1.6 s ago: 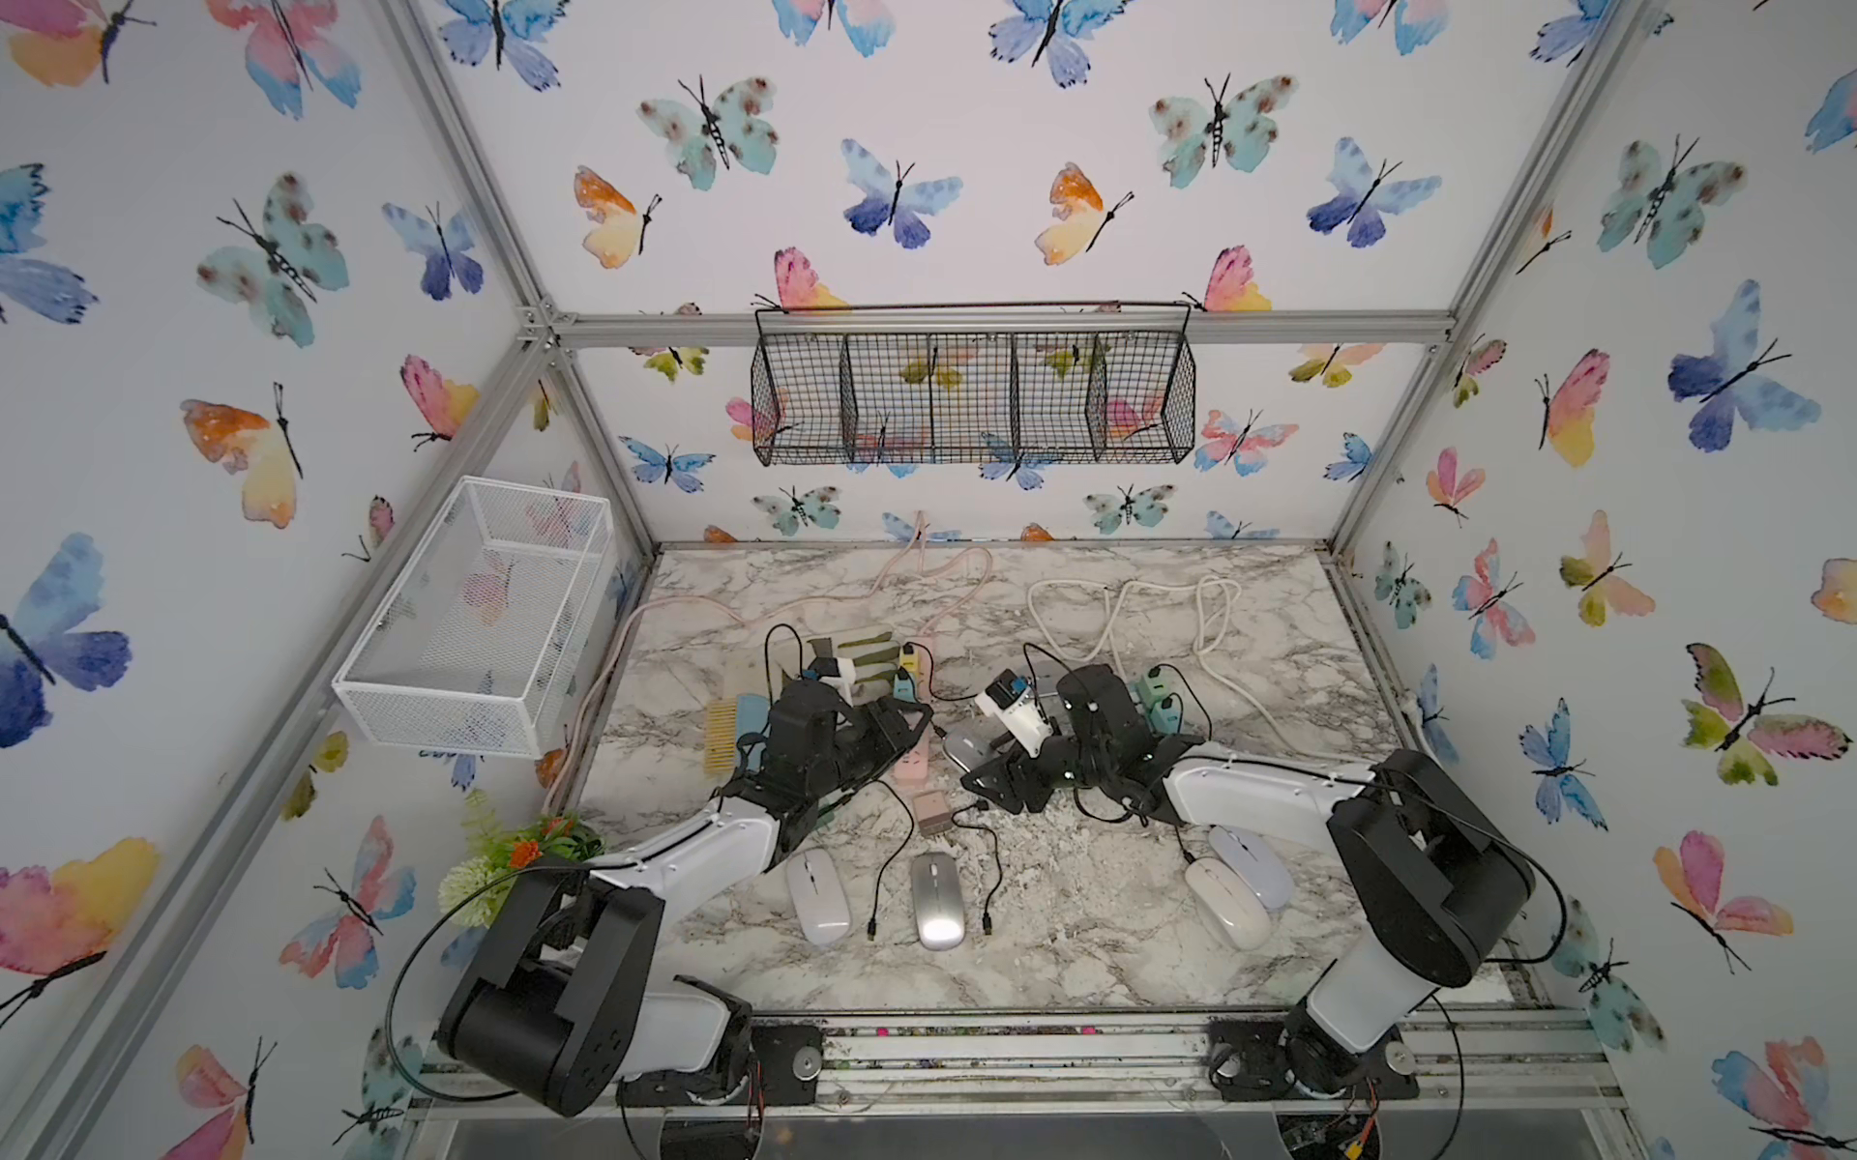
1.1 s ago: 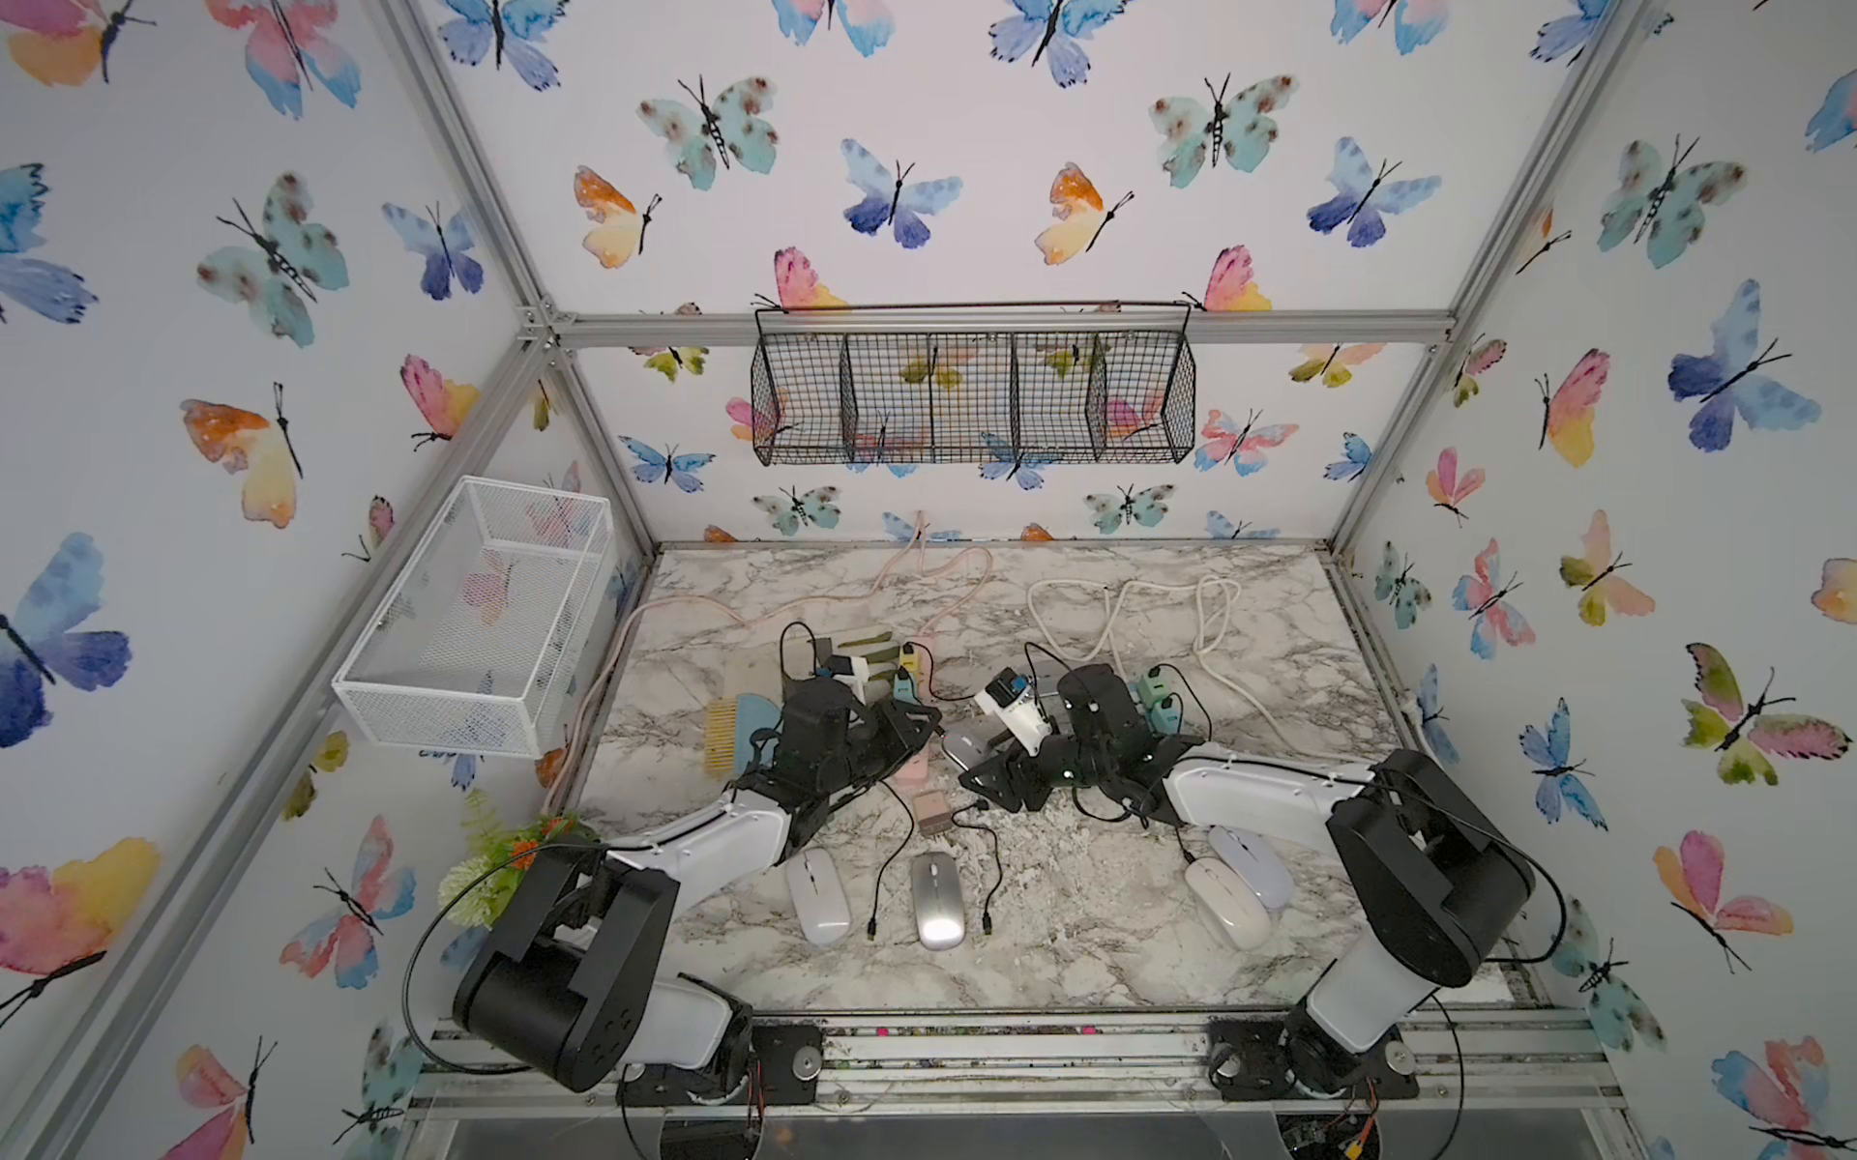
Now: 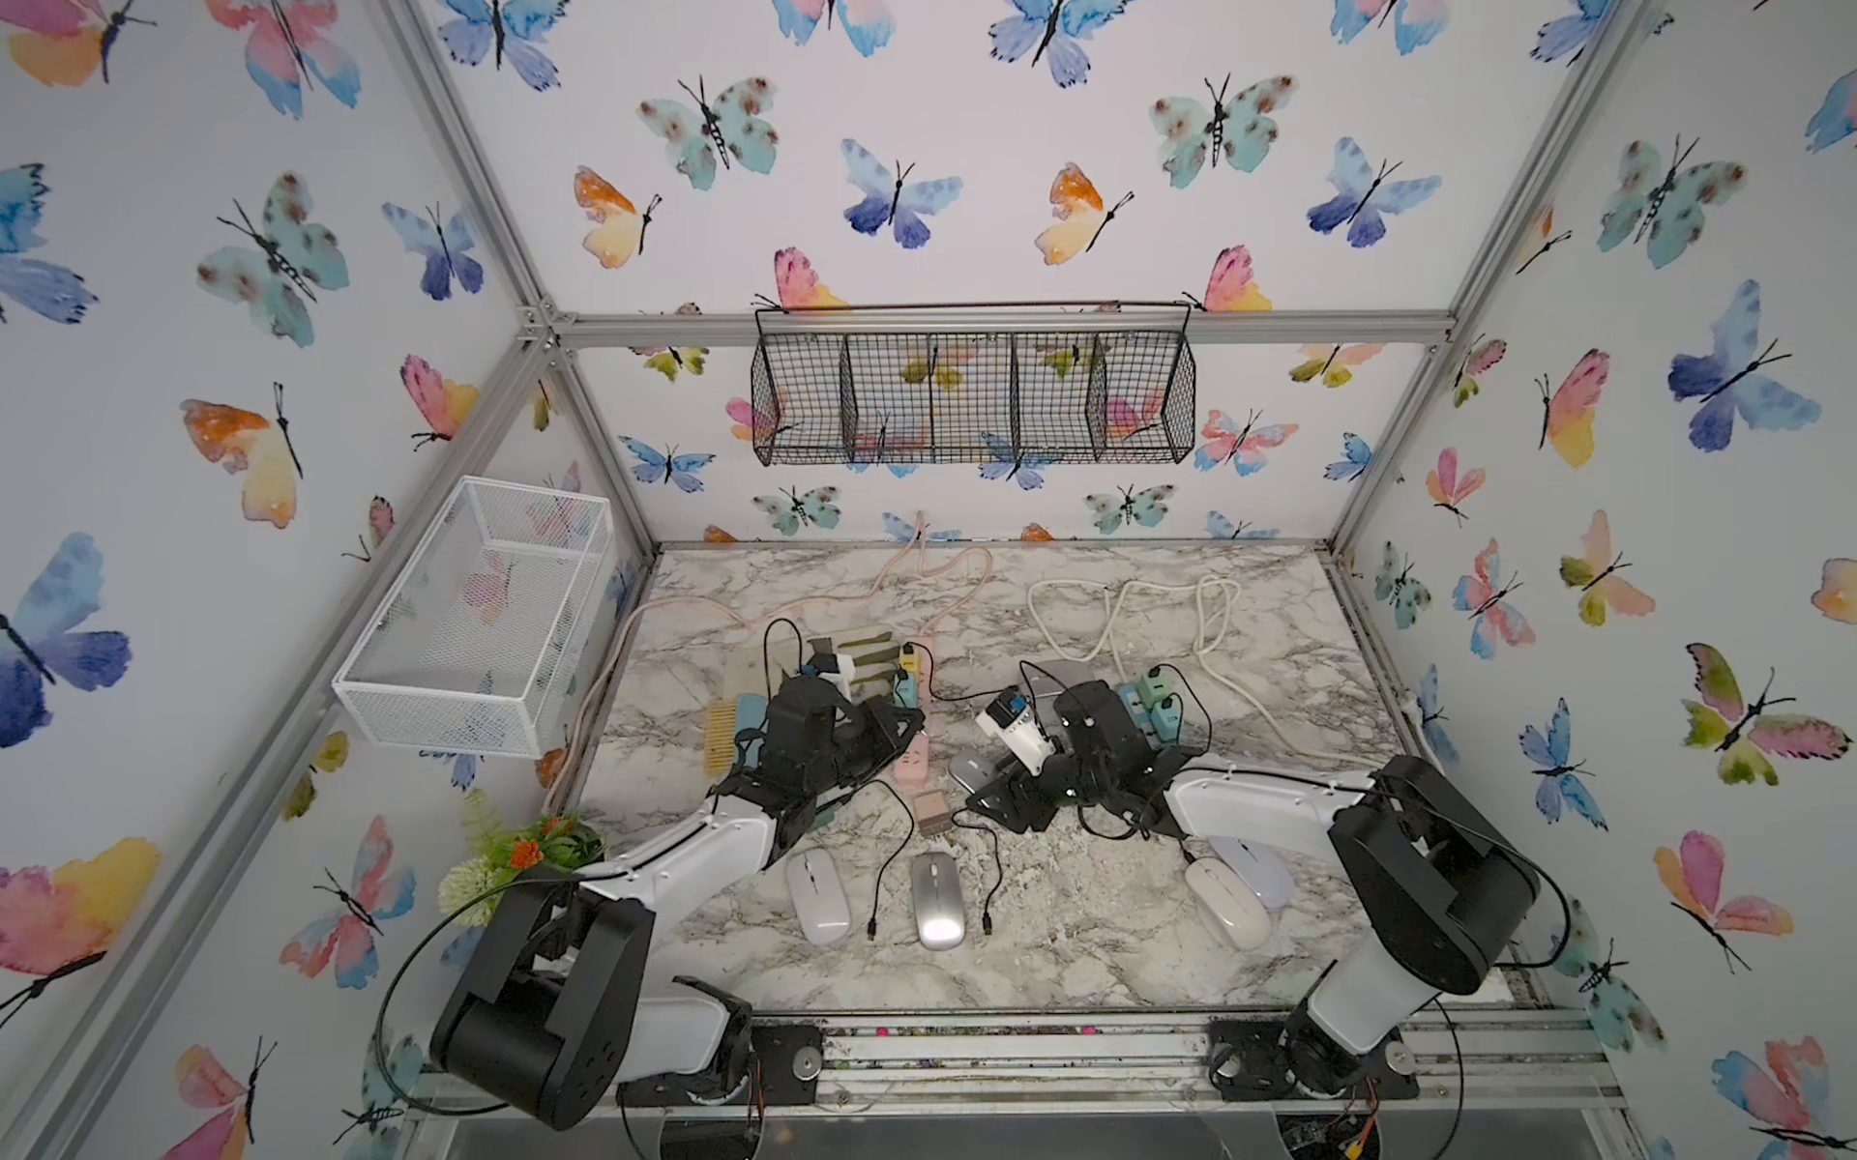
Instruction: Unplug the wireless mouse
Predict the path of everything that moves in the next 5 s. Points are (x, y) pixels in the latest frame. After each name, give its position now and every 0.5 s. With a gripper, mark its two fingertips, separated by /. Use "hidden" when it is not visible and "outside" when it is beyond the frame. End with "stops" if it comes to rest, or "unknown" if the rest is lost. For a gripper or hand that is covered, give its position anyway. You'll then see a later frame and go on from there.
silver wireless mouse: (984, 777) (999, 821) (1027, 862) (1034, 878) stops
short black USB cable: (914, 693) (901, 692) (900, 697) (898, 700) (897, 702) (896, 706) (894, 712) stops
robot's left gripper: (918, 718)/(921, 716) (908, 716)/(911, 713) (905, 730)/(909, 729) (904, 735)/(908, 734) (904, 739)/(909, 738) (901, 751)/(906, 750) (856, 736)/(909, 727) (865, 697)/(910, 691) (889, 691)/(919, 690) stops
robot's right gripper: (969, 807)/(989, 781) (972, 831)/(1004, 811) (1008, 866)/(1051, 862) (1009, 878)/(1053, 874) (1007, 889)/(1051, 883) (1000, 896)/(1054, 888) (1015, 792)/(1055, 792) (1023, 779)/(1056, 778) (1036, 798)/(1068, 798) (1016, 787)/(1049, 789) (942, 738)/(970, 746)

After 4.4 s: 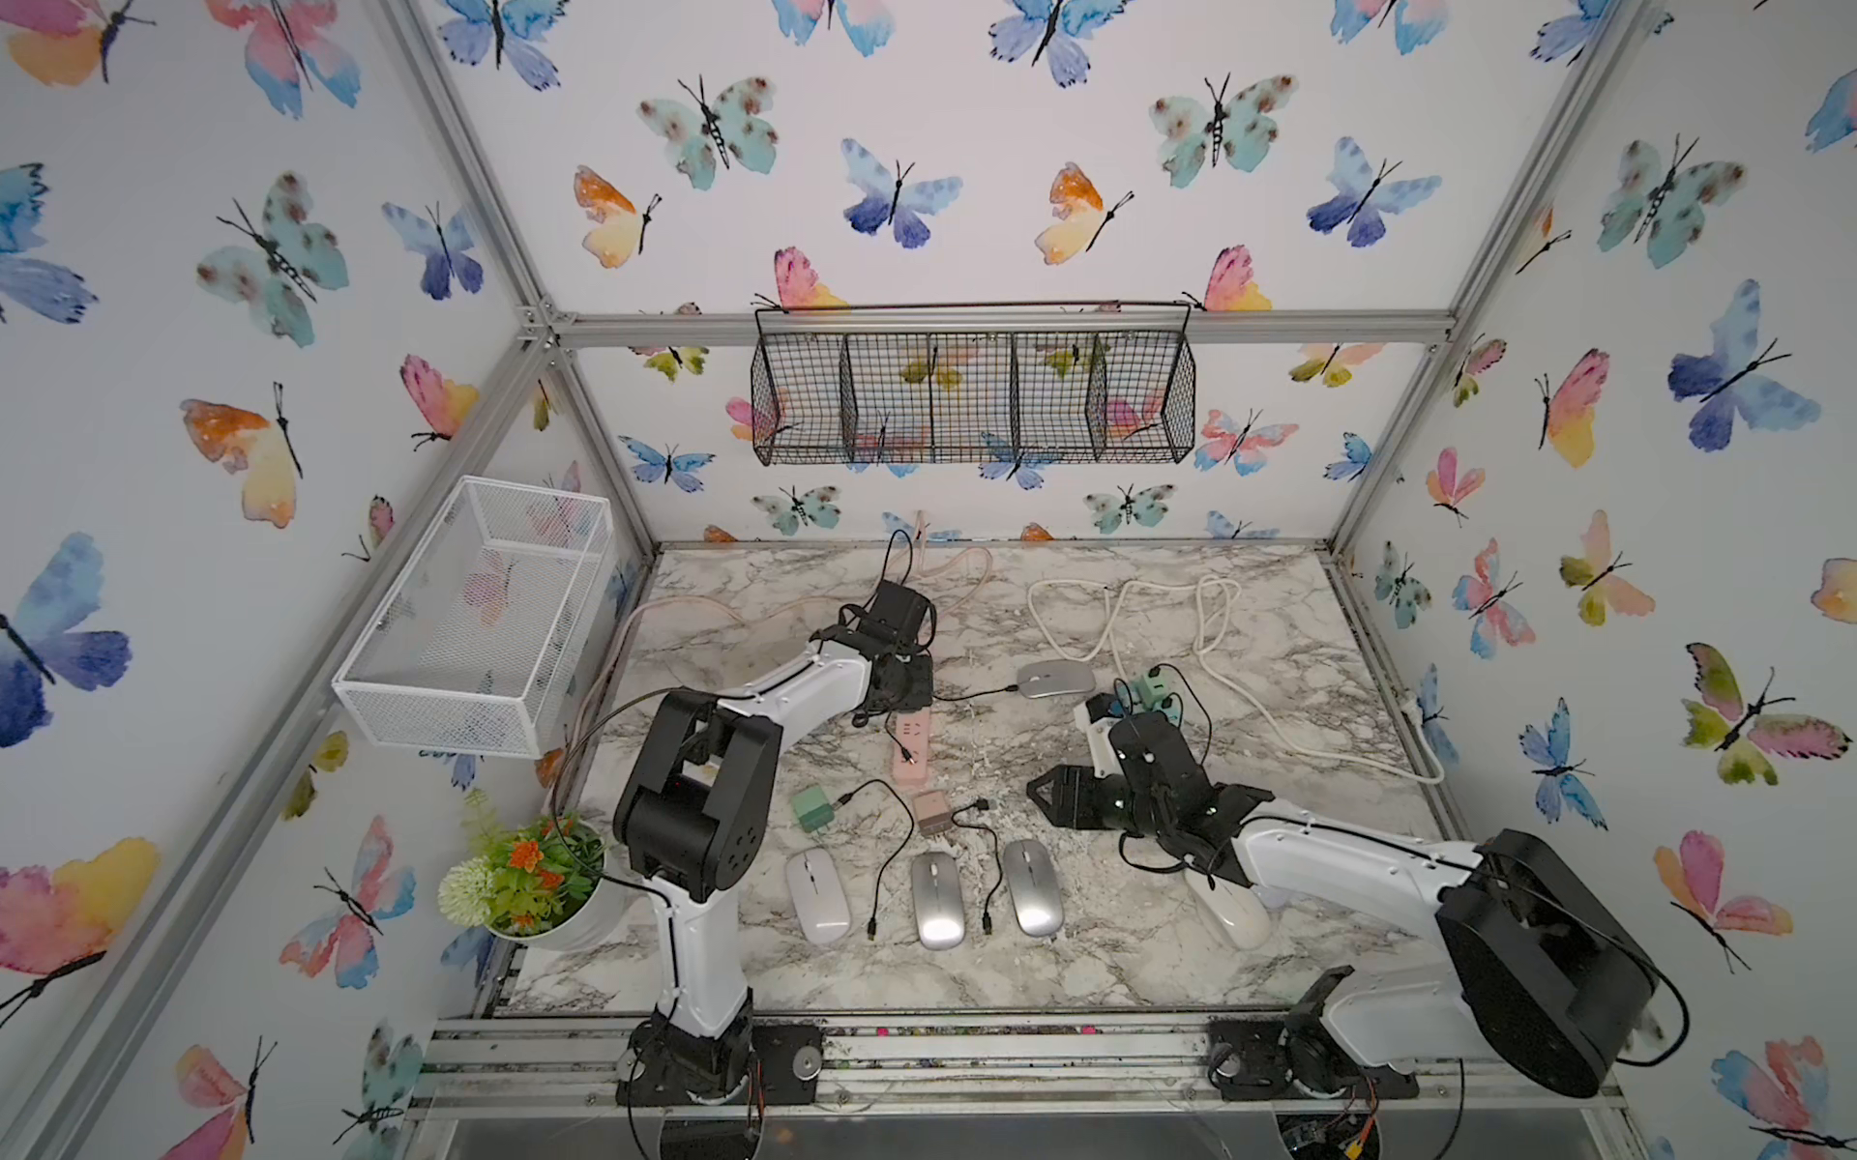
short black USB cable: (894, 719) (882, 716) (882, 716) (882, 716) (880, 716) (881, 718) (878, 722) (874, 723) (876, 715) (860, 709) (855, 716)
robot's right gripper: (1024, 792)/(1057, 793) (948, 741)/(976, 748) (915, 727)/(940, 740) (915, 721)/(931, 732) (921, 722)/(931, 731) (920, 728)/(931, 737) (919, 732)/(929, 740) (917, 735)/(927, 743) (927, 726)/(937, 734) (918, 721)/(927, 729) (938, 727)/(953, 735)

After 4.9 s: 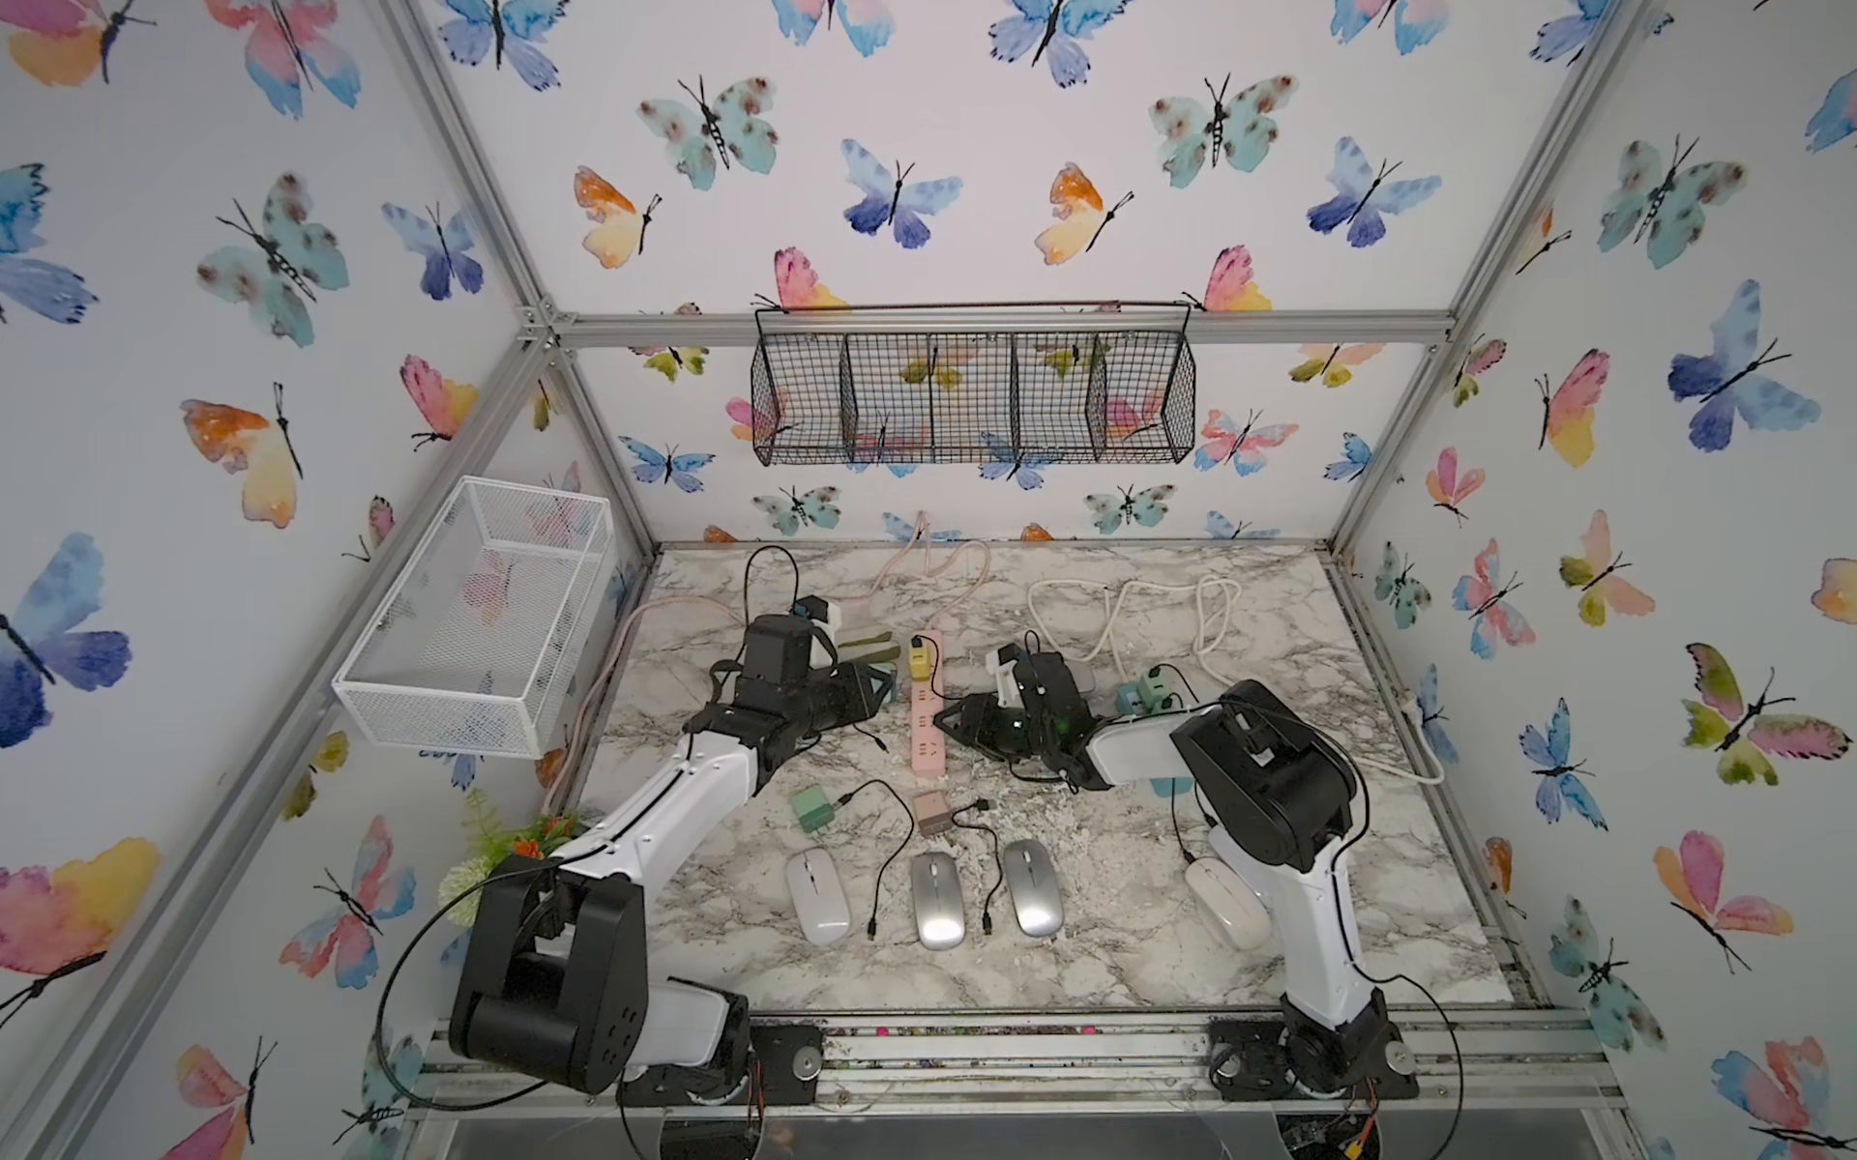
teal USB charger: (876, 687) (893, 683) (946, 664) (995, 690) (995, 699) (999, 699) (1002, 699) (1004, 699) (1005, 704) (1013, 715) (1032, 721)
short black USB cable: (853, 716) (870, 713) (923, 696) (966, 722) (972, 731) (970, 730) (964, 727) (967, 723) (968, 728) (954, 722) (909, 693)
robot's left gripper: (873, 685)/(889, 681) (883, 683)/(897, 679) (948, 659)/(962, 660) (998, 686)/(1011, 689) (1007, 695)/(1021, 698) (1010, 694)/(1023, 697) (979, 683)/(1011, 692) (973, 686)/(987, 691) (978, 686)/(983, 688) (943, 670)/(946, 671) (908, 648)/(911, 648)
robot's right gripper: (933, 723)/(951, 733) (956, 725)/(982, 727) (1026, 679)/(1076, 639) (1025, 734)/(1062, 660) (995, 729)/(1019, 672) (988, 715)/(1004, 680) (989, 714)/(1005, 679) (991, 712)/(1008, 677) (993, 722)/(1009, 687) (999, 730)/(1014, 696) (1015, 734)/(1038, 709)

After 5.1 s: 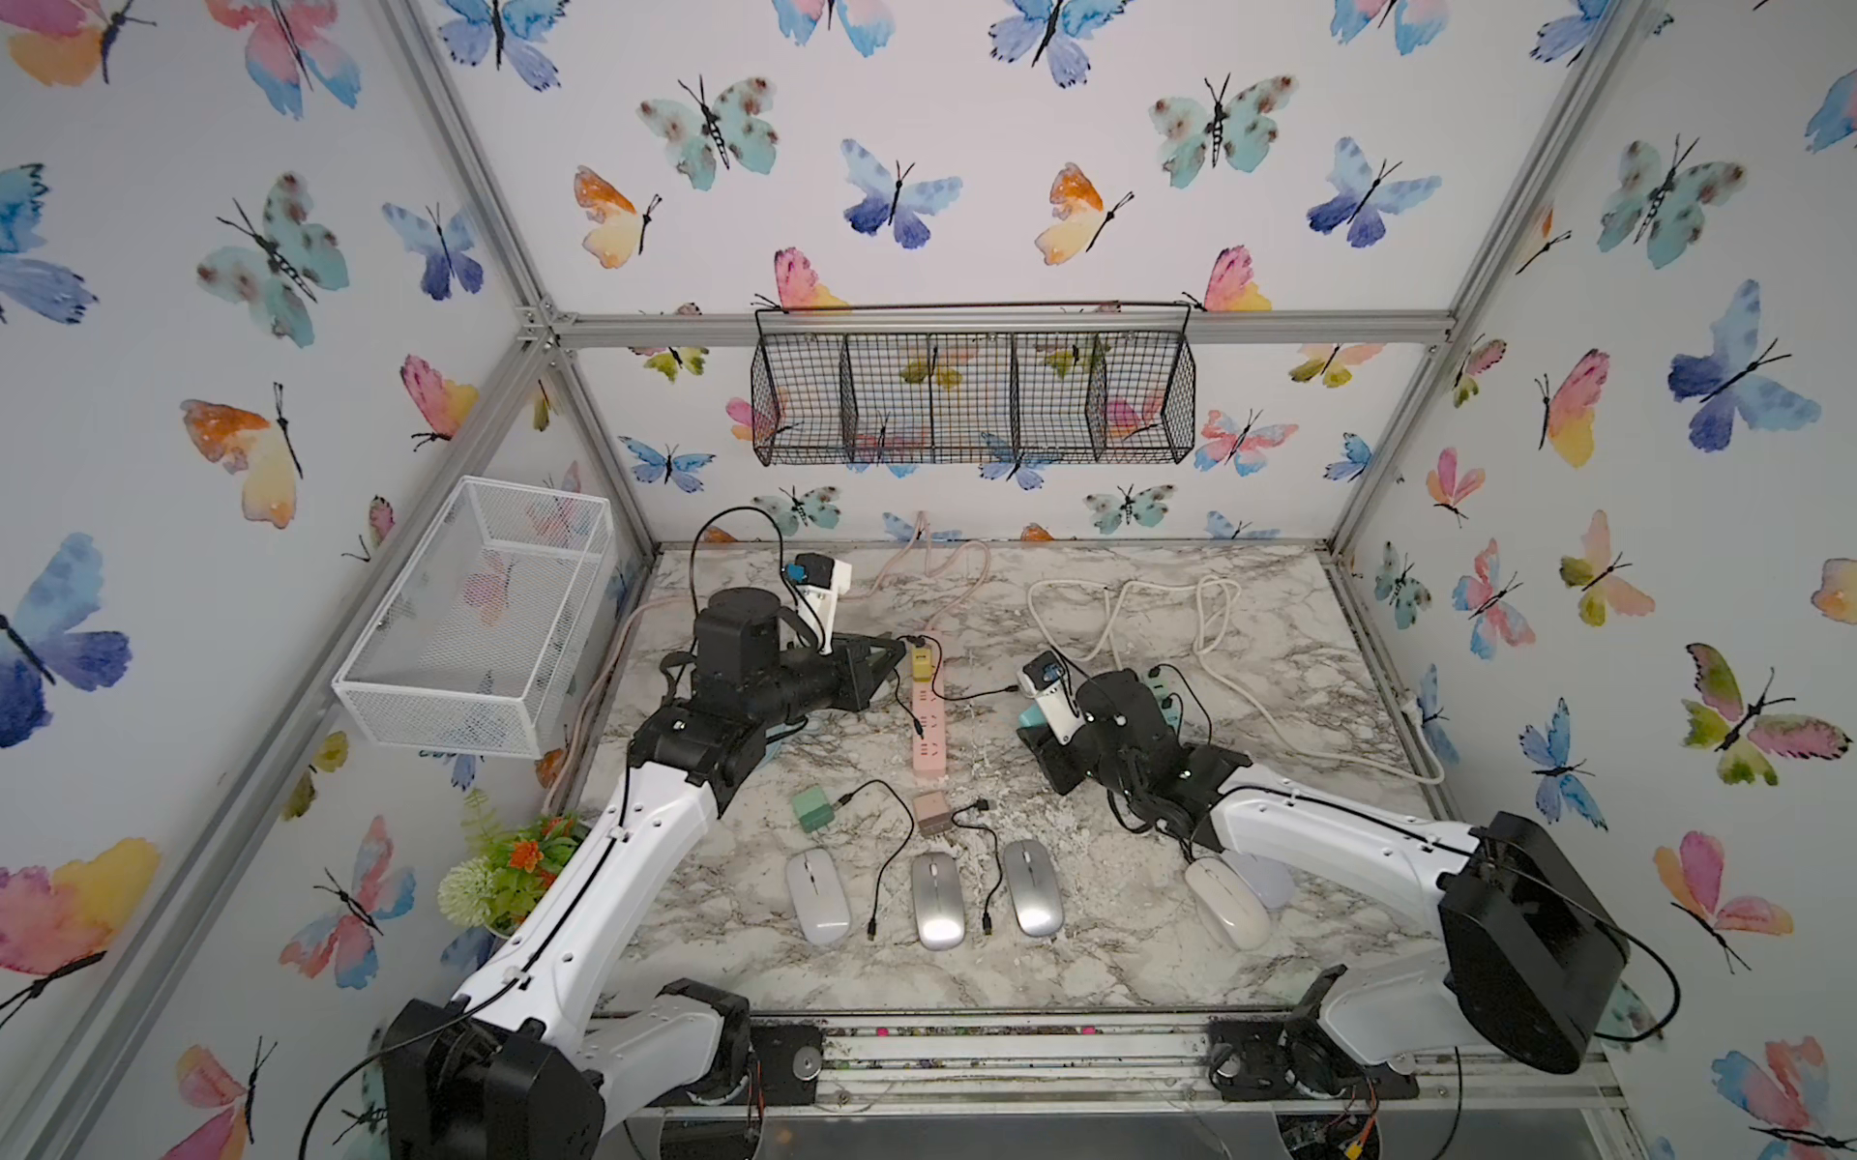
teal USB charger: (1036, 722) hidden hidden (1013, 800) stops
short black USB cable: (900, 687) (841, 702) (841, 699) (841, 702) (900, 702) (986, 733) (999, 737) (1001, 739) (1026, 761) (1069, 805) (1071, 838)
robot's left gripper: (898, 647)/(901, 647) (838, 665)/(840, 664) (832, 665)/(835, 664) (834, 666)/(837, 665) (897, 668)/(899, 667) (987, 697)/(990, 697) (1004, 705)/(1007, 705) (1004, 704)/(1006, 704) (951, 696)/(1009, 699) (890, 690)/(961, 681) (860, 705)/(931, 687)
robot's right gripper: (1016, 737)/(1041, 718) (1009, 789)/(1039, 782) (1000, 807)/(1030, 800) (991, 807)/(1033, 797) (995, 755)/(1034, 734) (1005, 753)/(1024, 728) (986, 755)/(999, 733) (988, 742)/(990, 740) (1003, 739)/(1005, 737) (1053, 794)/(1056, 792) (1050, 831)/(1052, 829)

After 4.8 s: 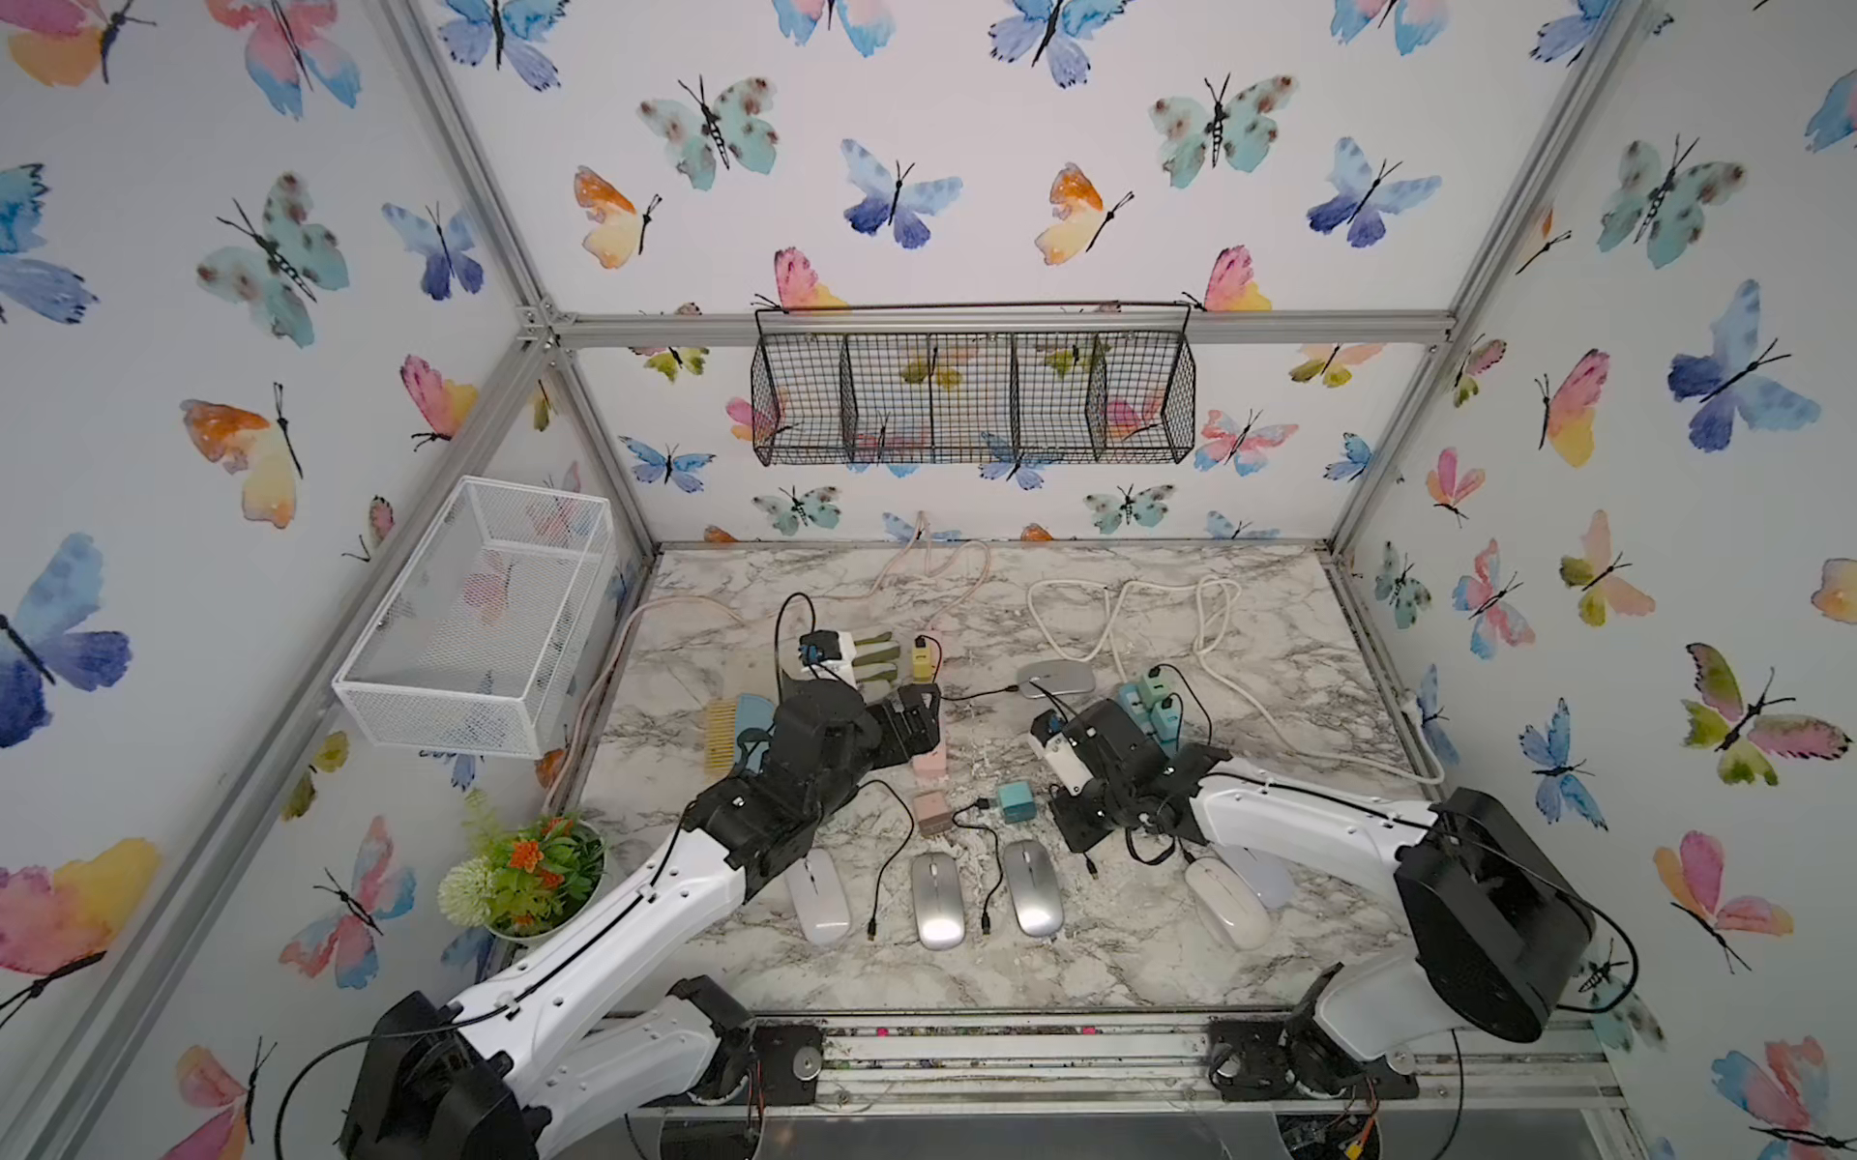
robot's left gripper: (865, 708)/(935, 691) (861, 700)/(933, 684) (866, 704)/(938, 694) (873, 699)/(935, 684) (797, 698)/(845, 670) (791, 709)/(833, 679) (796, 713)/(836, 683) (800, 723)/(839, 694) stops
robot's right gripper: (1053, 817)/(1055, 816) (1056, 853)/(1060, 850) (1045, 834)/(1079, 811) (1032, 712)/(1079, 673) (1042, 685)/(1071, 637) (1047, 701)/(1065, 652) (1045, 704)/(1059, 661) (1047, 720)/(1059, 683) stops

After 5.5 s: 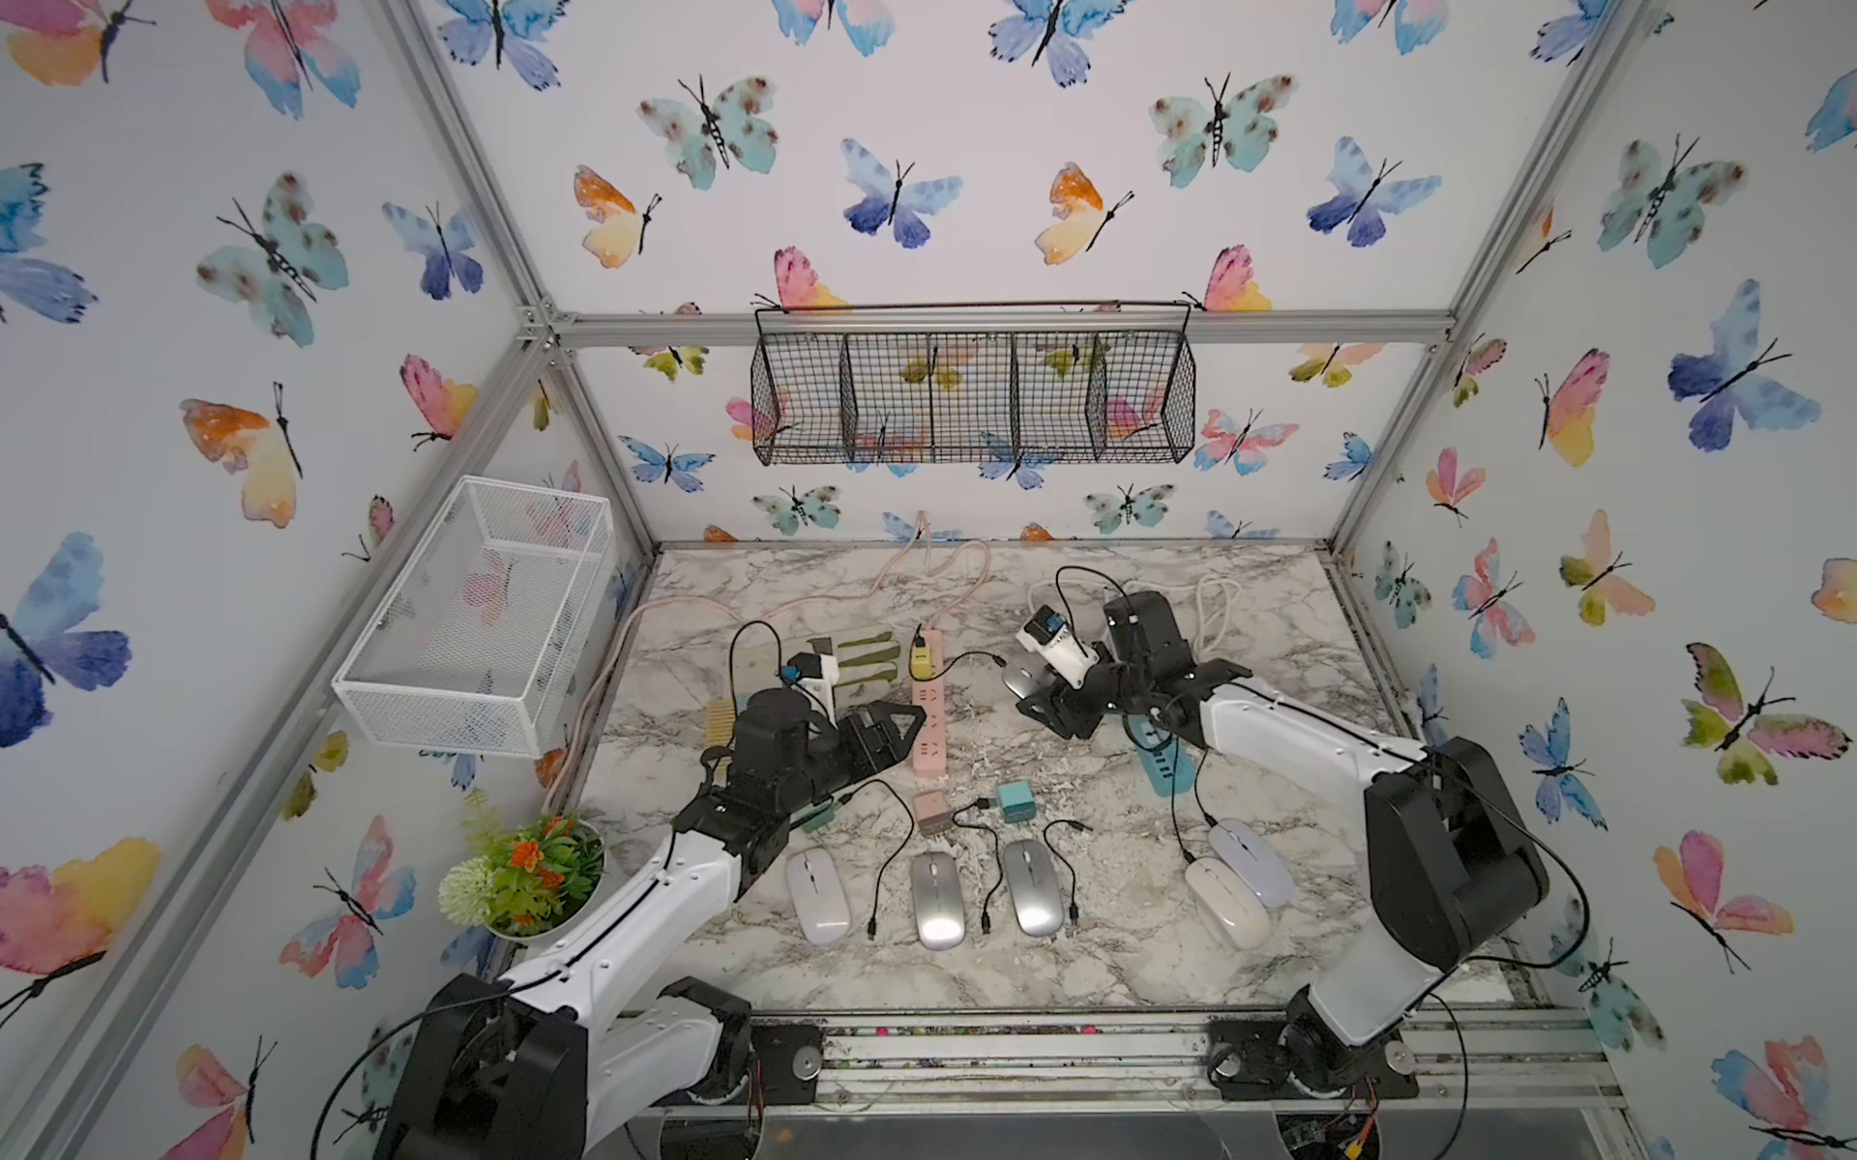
silver wireless mouse: (1042, 693) (1019, 721) (1004, 739) (1004, 740) (1009, 753) (1029, 786) (1085, 828) (1132, 866) stops
short black USB cable: (955, 658) (942, 669) (934, 677) (934, 679) (929, 672) (914, 657) (917, 670) (920, 682) (920, 686) (909, 700) (900, 714)
robot's left gripper: (882, 735)/(925, 714) (935, 727)/(970, 703) (950, 705)/(974, 684) (965, 690)/(969, 687) (954, 686)/(957, 684) (932, 658)/(934, 656) (947, 692)/(950, 691) (948, 716)/(950, 715) (947, 720)/(950, 719) (927, 730)/(934, 728) (882, 703)/(927, 695)
robot's right gripper: (1015, 711)/(1037, 681) (992, 762)/(1018, 732) (982, 766)/(1008, 736) (983, 772)/(1008, 742) (978, 768)/(1004, 738) (999, 789)/(1029, 763) (1078, 836)/(1119, 826) (1098, 866)/(1141, 858) (1090, 877)/(1139, 865) (1070, 846)/(1141, 831) (1048, 772)/(1117, 764)

